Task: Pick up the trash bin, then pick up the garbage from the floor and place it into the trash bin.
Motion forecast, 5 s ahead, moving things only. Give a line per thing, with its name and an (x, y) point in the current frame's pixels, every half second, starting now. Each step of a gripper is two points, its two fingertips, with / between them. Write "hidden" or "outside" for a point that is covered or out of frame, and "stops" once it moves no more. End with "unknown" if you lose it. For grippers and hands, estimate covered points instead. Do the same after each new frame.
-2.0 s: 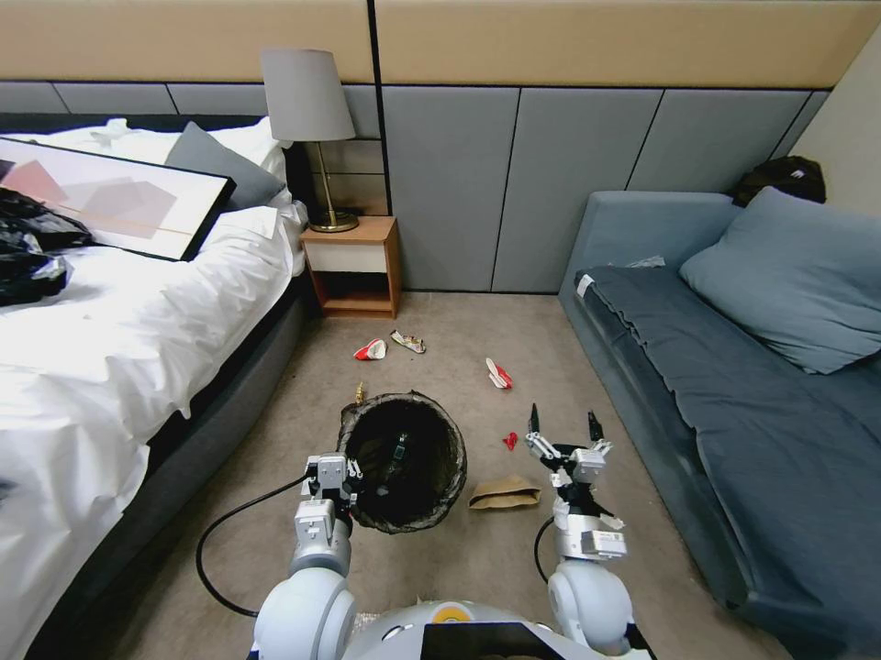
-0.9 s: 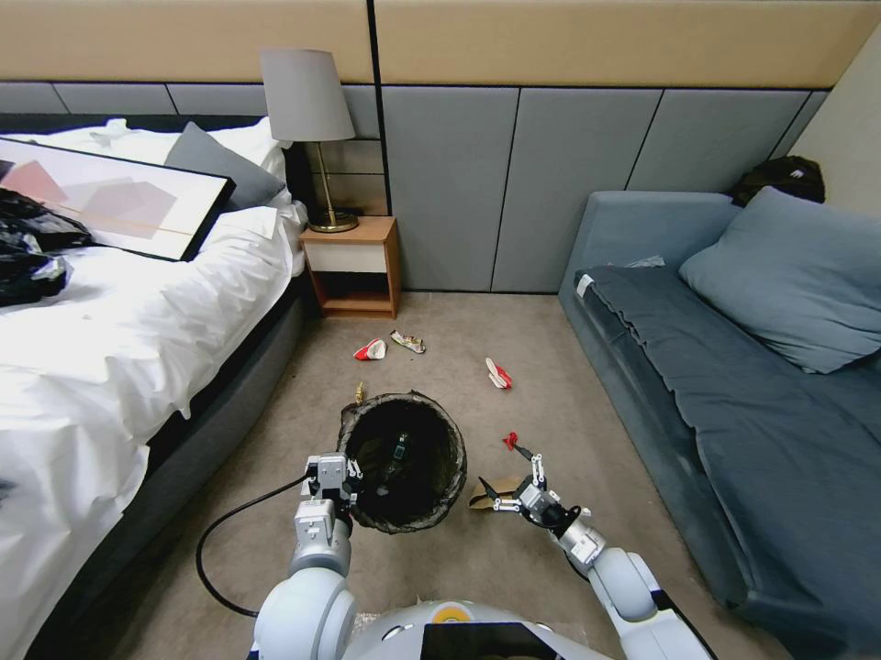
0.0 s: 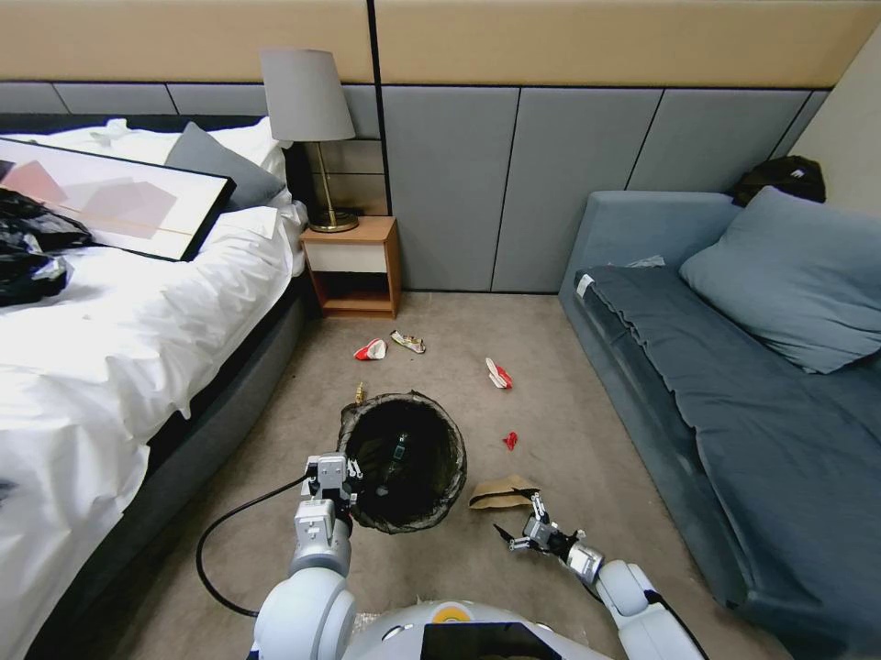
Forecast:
brown paper bag: (505, 494) (505, 494) (504, 494) (502, 494) (498, 494) (491, 490) (499, 444) (521, 364) (472, 359) (403, 425) (386, 442)
robot's right gripper: (512, 491)/(494, 527) (516, 491)/(500, 525) (521, 479)/(503, 510) (516, 481)/(501, 508) (508, 493)/(503, 503) (505, 494)/(505, 494) (513, 452)/(513, 452) (546, 357)/(545, 357) (483, 384)/(483, 384) (416, 449)/(416, 449) (403, 462)/(402, 462)

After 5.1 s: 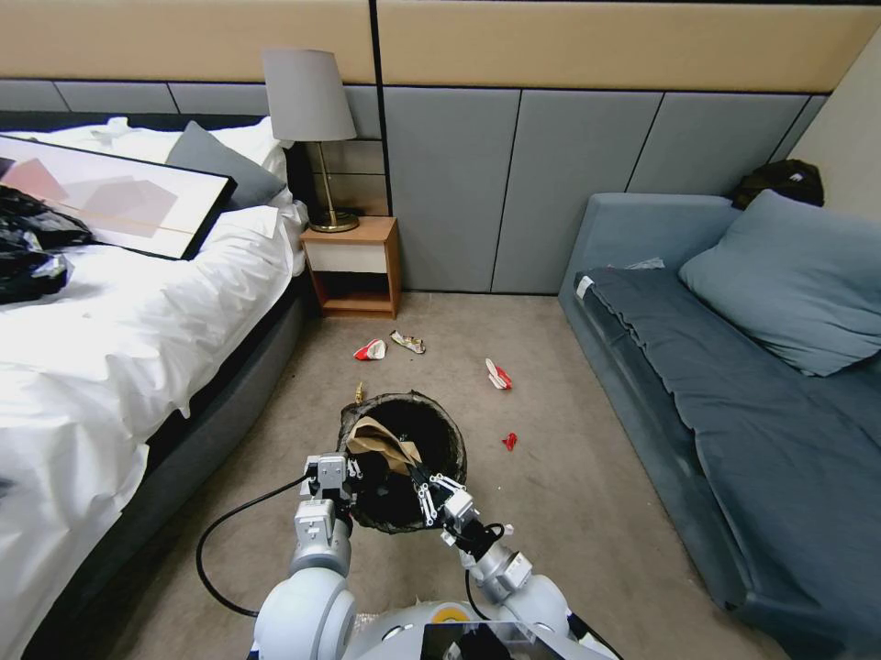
brown paper bag: (383, 446) (388, 461) (396, 483) (398, 478) (398, 478) (398, 478) (398, 478) (398, 478) (398, 478) (399, 478) (405, 476)
robot's left gripper: (348, 444)/(348, 444) (348, 444)/(348, 444) (348, 444)/(348, 444) (348, 444)/(348, 444) (348, 444)/(348, 444) (348, 444)/(348, 444) (348, 444)/(348, 444) (348, 444)/(348, 444) (348, 444)/(348, 444) (353, 442)/(354, 442) (366, 435)/(367, 435)
robot's right gripper: (403, 462)/(402, 462) (413, 451)/(399, 463) (430, 441)/(391, 471) (457, 407)/(407, 442) (575, 391)/(514, 398) (611, 422)/(549, 425) (606, 419)/(546, 420) (607, 412)/(547, 412) (603, 406)/(541, 410) (603, 405)/(540, 409) (592, 396)/(531, 403)

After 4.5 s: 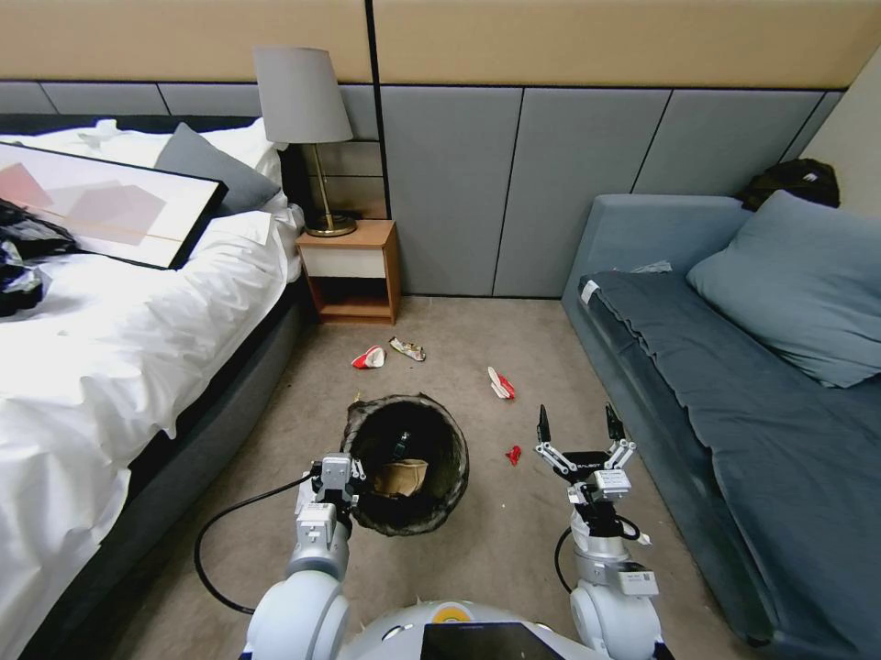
robot's right gripper: (603, 405)/(540, 409) (592, 396)/(531, 403) (568, 388)/(514, 394) (541, 404)/(501, 405) (529, 431)/(494, 432) (527, 440)/(494, 442) (533, 451)/(501, 452) (532, 456)/(501, 456) (524, 454)/(497, 455) (524, 456)/(502, 456) (521, 460)/(510, 461)

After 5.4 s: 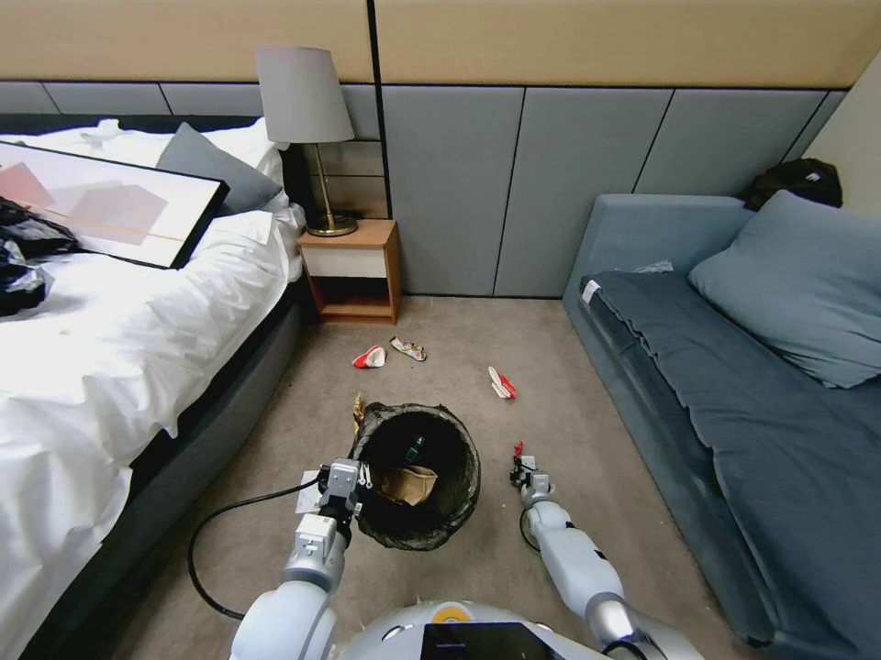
small red wrapper: (518, 451) (519, 448) (518, 414) (488, 405) (450, 401) (414, 448) (407, 463) hidden hidden hidden hidden
robot's right gripper: (514, 460)/(514, 460) (515, 455)/(515, 455) (513, 420)/(513, 420) (503, 384)/(503, 384) (445, 411)/(445, 411) (402, 475)/(402, 475) (408, 476)/(408, 477) (424, 460)/(407, 477) (437, 448)/(402, 484) (464, 409)/(417, 444) (563, 395)/(505, 402)

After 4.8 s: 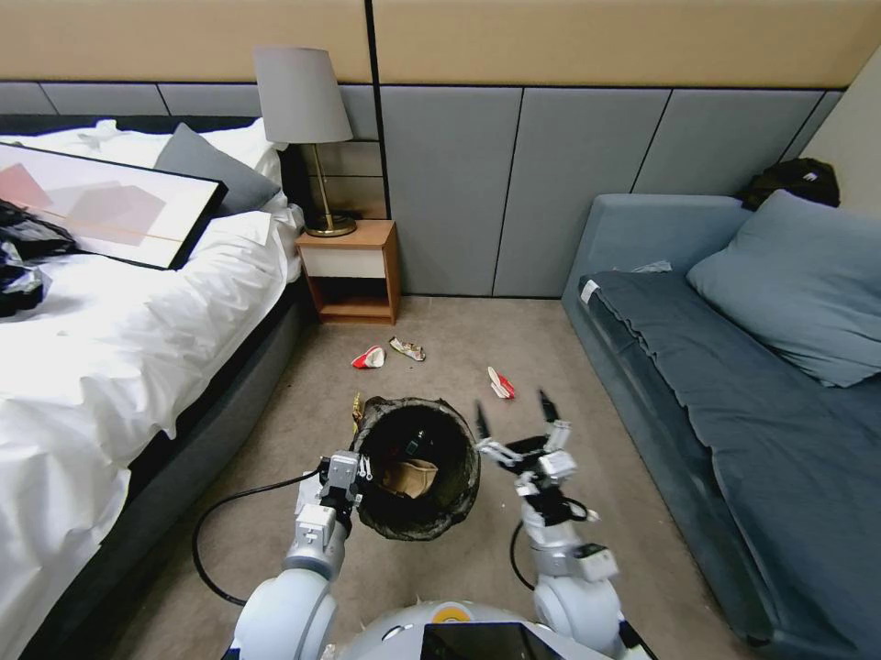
crushed red and white paper cup: (501, 384) (501, 384) (501, 387) (508, 412) (518, 448) (527, 483) (530, 495) stops
robot's right gripper: (530, 388)/(473, 402) (585, 409)/(527, 413) (581, 409)/(526, 413) (580, 405)/(524, 409) (578, 404)/(522, 409) (574, 401)/(518, 407) (569, 397)/(515, 404) (550, 431)/(506, 437) (543, 470)/(507, 479) (544, 490)/(512, 498) (544, 486)/(512, 493)

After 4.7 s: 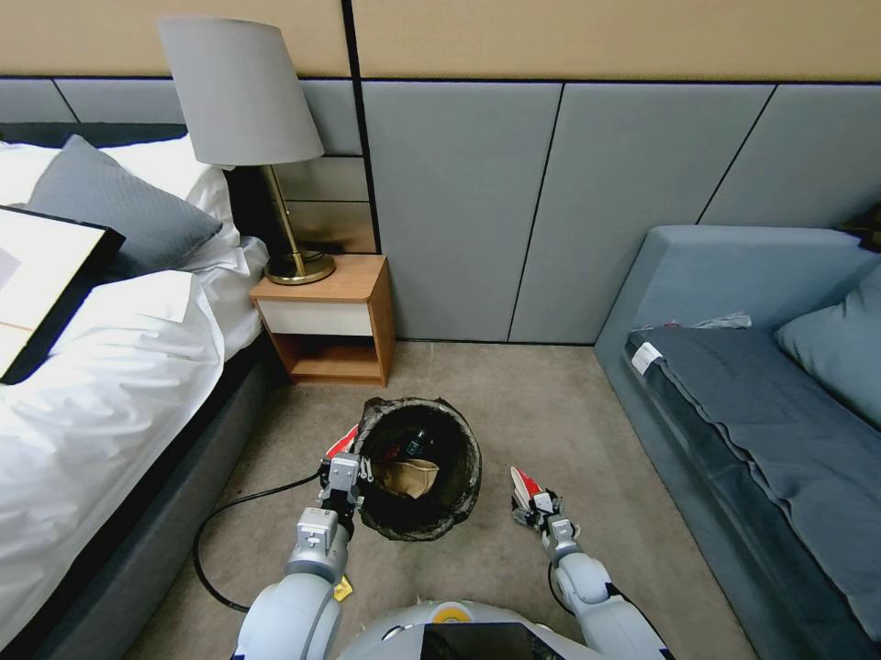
crushed red and white paper cup: (530, 495) (530, 493) (530, 491) (530, 488) (529, 471) (524, 403) (481, 358) (428, 409) (423, 434) (421, 449) (415, 463)
robot's right gripper: (544, 490)/(511, 498) (544, 484)/(513, 491) (536, 484)/(518, 488) (529, 484)/(528, 484) (528, 479)/(528, 479) (532, 391)/(532, 391) (469, 360)/(468, 360) (426, 408)/(426, 408) (427, 430)/(427, 430) (424, 448)/(423, 448) (435, 440)/(412, 459)

